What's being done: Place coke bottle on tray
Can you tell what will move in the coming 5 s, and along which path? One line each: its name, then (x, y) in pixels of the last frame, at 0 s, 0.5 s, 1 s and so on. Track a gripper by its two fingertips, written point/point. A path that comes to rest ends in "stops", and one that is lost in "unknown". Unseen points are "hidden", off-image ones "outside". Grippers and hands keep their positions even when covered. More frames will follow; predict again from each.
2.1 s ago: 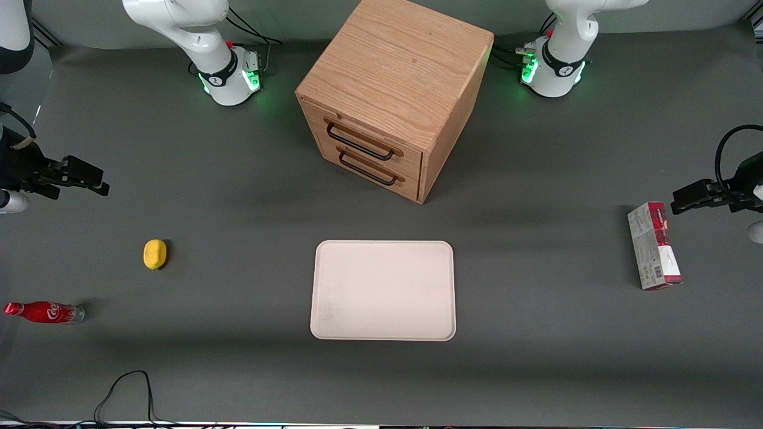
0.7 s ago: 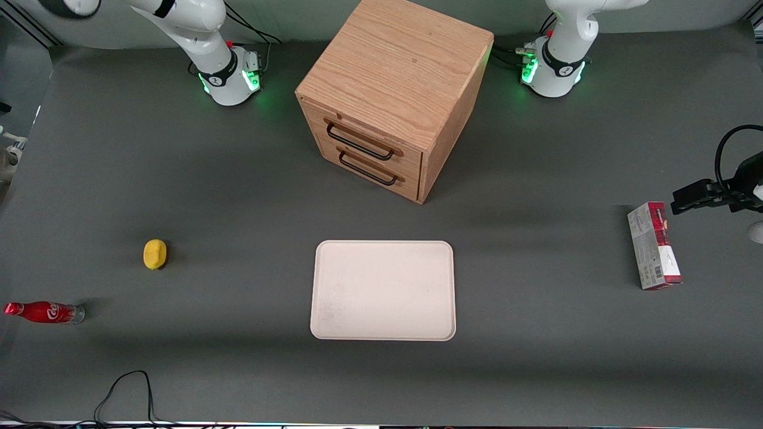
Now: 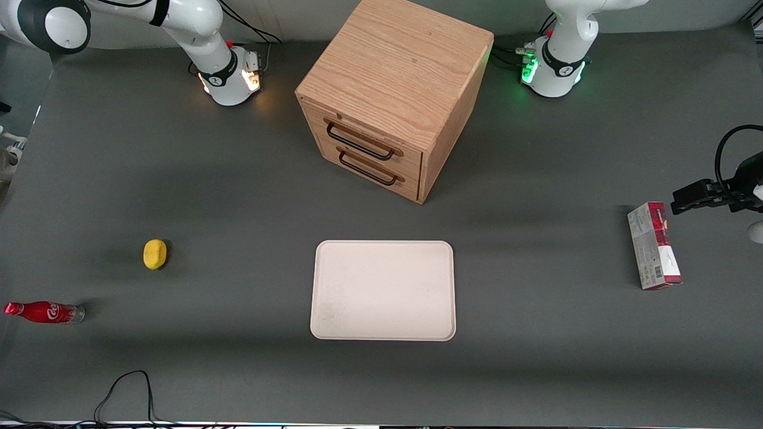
red coke bottle: (45, 312) (45, 312) (45, 312) (45, 312) (45, 312) (45, 312) (45, 312) (45, 312) (46, 311) (48, 307) (35, 295)

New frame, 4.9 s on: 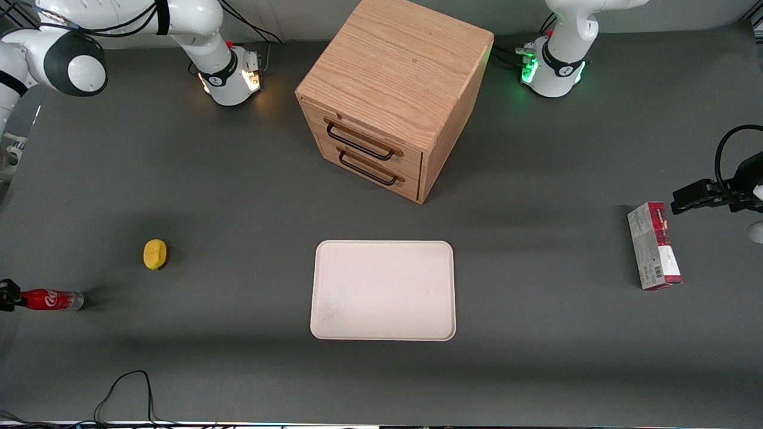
red coke bottle: (44, 299) (6, 281) hidden (32, 220) (150, 223) (269, 222) (308, 248) (325, 296) (329, 309) (328, 305) (328, 303)
left gripper: (21, 303)/(20, 293) outside outside outside (213, 224)/(219, 211) (260, 219)/(268, 209) (300, 246)/(310, 239) (318, 298)/(326, 290) (323, 312)/(331, 303) (324, 311)/(334, 300) (320, 290)/(332, 278)

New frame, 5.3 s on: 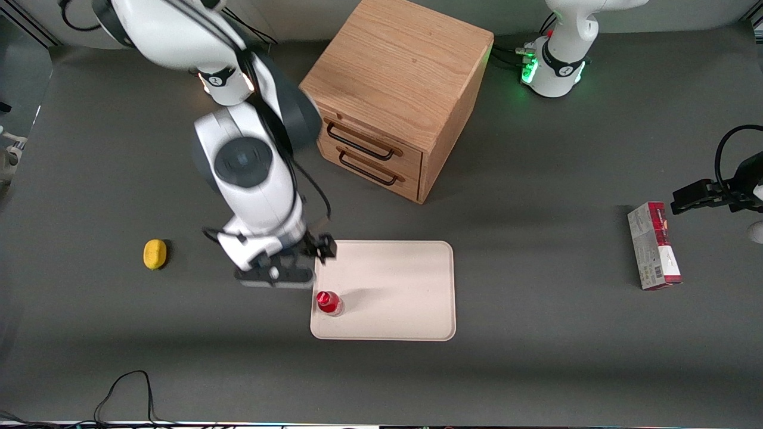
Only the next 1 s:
left gripper: (315, 266)/(328, 255) (236, 233)/(242, 220) (158, 201)/(156, 186)

